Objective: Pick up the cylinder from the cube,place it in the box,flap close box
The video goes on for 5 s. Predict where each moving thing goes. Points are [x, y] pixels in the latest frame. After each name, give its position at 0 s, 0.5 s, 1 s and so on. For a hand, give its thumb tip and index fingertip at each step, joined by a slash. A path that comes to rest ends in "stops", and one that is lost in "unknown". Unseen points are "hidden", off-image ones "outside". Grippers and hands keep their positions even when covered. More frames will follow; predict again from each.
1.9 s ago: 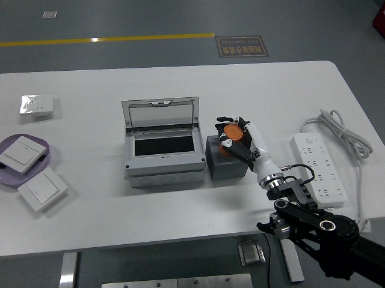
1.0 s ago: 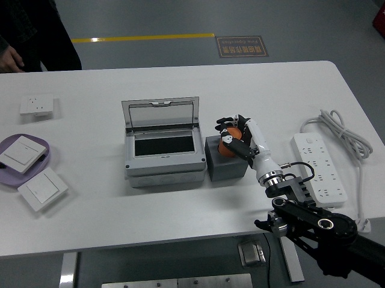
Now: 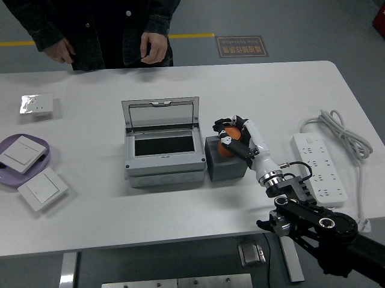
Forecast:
orange cylinder: [229, 142] [229, 142] [228, 142] [227, 142] [227, 143] [226, 143] [227, 140] [206, 132] [164, 132] [153, 145] [161, 135]
black and white robot hand: [220, 126]/[214, 122] [209, 128]/[214, 118] [207, 131]/[212, 119] [204, 135]/[210, 122] [206, 139]/[209, 123] [211, 135]/[208, 123] [213, 132]/[210, 125] [189, 127]/[184, 123] [143, 134]/[136, 131] [135, 152]/[129, 149] [143, 142]/[137, 132]
human hand on the left: [75, 54]/[72, 63] [132, 98]/[117, 127] [138, 100]/[125, 130] [139, 100]/[125, 130] [140, 100]/[125, 130] [138, 100]/[124, 131] [136, 100]/[124, 131] [135, 100]/[124, 131] [136, 100]/[125, 131] stops
human hand on the right: [143, 56]/[142, 61] [185, 98]/[203, 127] [185, 98]/[201, 126] [185, 98]/[201, 126] [185, 98]/[201, 126] outside outside outside [189, 96]/[207, 120] [189, 97]/[201, 125] [190, 97]/[201, 125]

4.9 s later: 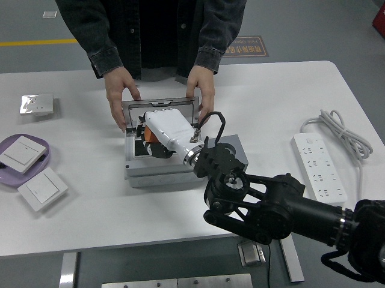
orange cylinder: [161, 134] [161, 139] [163, 144] [167, 144] [171, 144] stops
transparent hinged box lid: [161, 113] [161, 113] [161, 113] [161, 114] [161, 114] [161, 116] [163, 132] [164, 142] stops
black and white robot hand: [144, 140]/[138, 133] [140, 148]/[134, 132] [136, 155]/[133, 130] [135, 152]/[140, 117] [148, 114]/[155, 86] [158, 118]/[165, 93] [150, 153]/[155, 122] [167, 141]/[173, 114] [212, 110]/[219, 90] [235, 101]/[243, 86] [236, 98]/[245, 85]
human hand on the left: [138, 100]/[125, 130] [139, 100]/[125, 130] [140, 100]/[125, 130] [143, 99]/[125, 130] [146, 97]/[125, 130] [146, 98]/[125, 130] [141, 98]/[124, 128] [79, 61]/[69, 84] outside outside outside
human hand on the right: [189, 97]/[201, 125] [190, 97]/[201, 125] [190, 97]/[201, 125] [189, 97]/[201, 125] [189, 97]/[201, 125] [190, 97]/[201, 125] [189, 101]/[201, 125] [165, 73]/[173, 84] outside outside outside

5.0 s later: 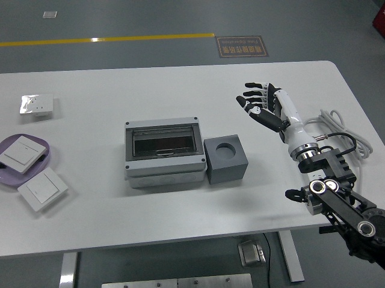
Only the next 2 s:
black and white robot hand: [236, 98]/[245, 85] [257, 91]/[266, 80] [258, 97]/[267, 85] [251, 100]/[259, 88] [250, 98]/[257, 85]

